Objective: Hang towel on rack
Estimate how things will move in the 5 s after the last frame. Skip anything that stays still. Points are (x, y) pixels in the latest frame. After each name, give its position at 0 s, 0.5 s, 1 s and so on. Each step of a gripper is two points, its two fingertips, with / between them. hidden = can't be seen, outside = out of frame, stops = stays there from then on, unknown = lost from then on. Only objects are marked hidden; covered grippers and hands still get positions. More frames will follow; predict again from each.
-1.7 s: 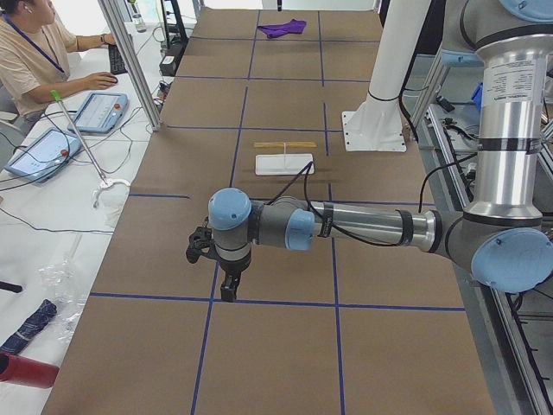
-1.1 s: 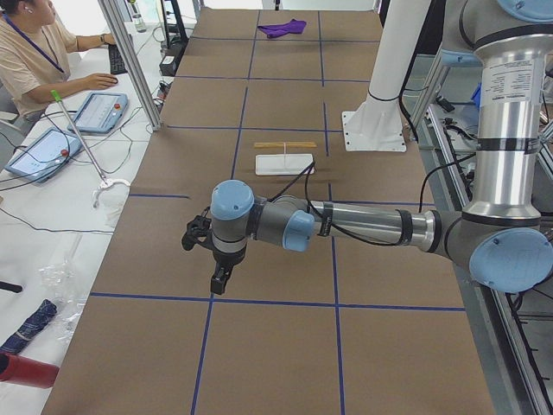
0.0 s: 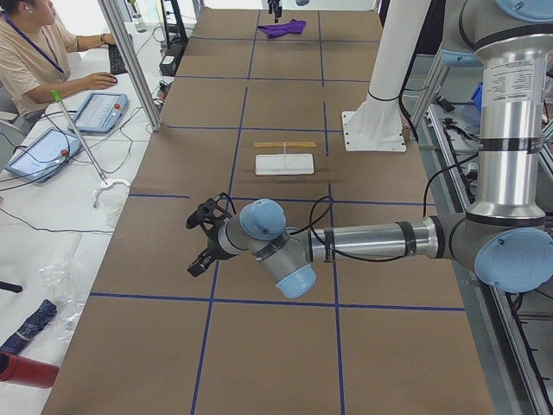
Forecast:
purple towel: (283, 29) (283, 29) (283, 29) (283, 29) (283, 29) (273, 32) (260, 37) (248, 44) (239, 56) hidden hidden
left gripper: (191, 275)/(194, 270) (192, 276)/(195, 271) (193, 276)/(196, 271) (194, 276)/(196, 271) (194, 277)/(197, 271) (195, 266)/(197, 261) (196, 252)/(198, 247) (195, 225)/(196, 220) (192, 161)/(195, 157) (213, 107)/(219, 106) (223, 102)/(229, 100)
right gripper: (276, 22)/(278, 20) (278, 27)/(281, 24) (278, 29)/(280, 27) (278, 31)/(280, 29) (277, 33)/(279, 31) (268, 30)/(270, 29) (256, 27)/(258, 26) (245, 27)/(246, 26) (237, 33)/(239, 32) (239, 37)/(242, 36) (249, 46)/(252, 45)

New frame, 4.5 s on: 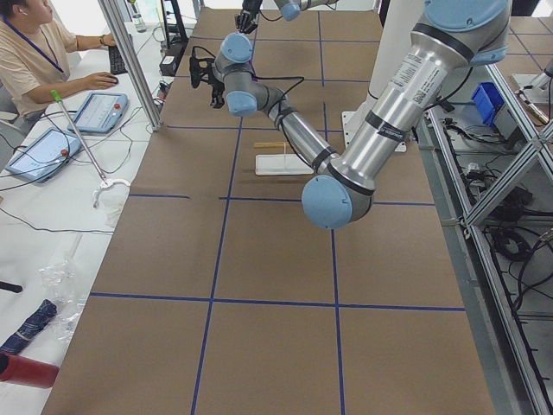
purple towel: hidden hidden hidden (258, 91) (255, 88) (254, 88) (255, 88) (256, 89) (257, 92) (258, 96) (258, 103)
left gripper: (213, 107)/(219, 106) (223, 102)/(229, 101) (233, 96)/(239, 95) (240, 93)/(246, 91) (243, 92)/(249, 90) (245, 92)/(251, 90) (246, 92)/(251, 90) (247, 92)/(252, 90) (248, 92)/(252, 90) (249, 92)/(253, 90) (252, 95)/(254, 95)
right gripper: (239, 37)/(242, 36) (249, 46)/(252, 45) (258, 54)/(261, 54) (262, 58)/(265, 58) (259, 55)/(262, 55) (258, 54)/(261, 54) (260, 55)/(263, 55) (262, 56)/(265, 56) (264, 56)/(267, 57) stops

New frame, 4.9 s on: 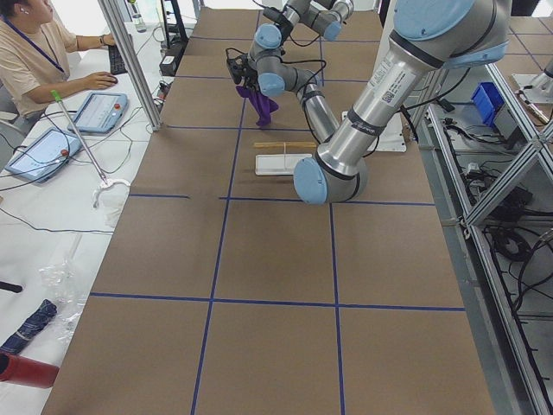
purple towel: (258, 100) (259, 117) (259, 133) (260, 147) (262, 154) stops
left gripper: (251, 92)/(253, 91) (257, 114)/(259, 113) (263, 137)/(265, 136) (268, 158)/(271, 157) (267, 173)/(272, 174) (263, 182)/(268, 183) (239, 198)/(243, 200) (223, 238)/(226, 238) (222, 289)/(225, 285) (230, 296)/(232, 292) (237, 302)/(239, 298)
right gripper: (264, 57)/(270, 59) (258, 53)/(262, 53) (251, 50)/(254, 48) (245, 46)/(247, 42) (242, 40)/(244, 37) (242, 33)/(244, 29) (248, 21)/(250, 18) (264, 11)/(265, 9) (282, 6)/(283, 3) stops

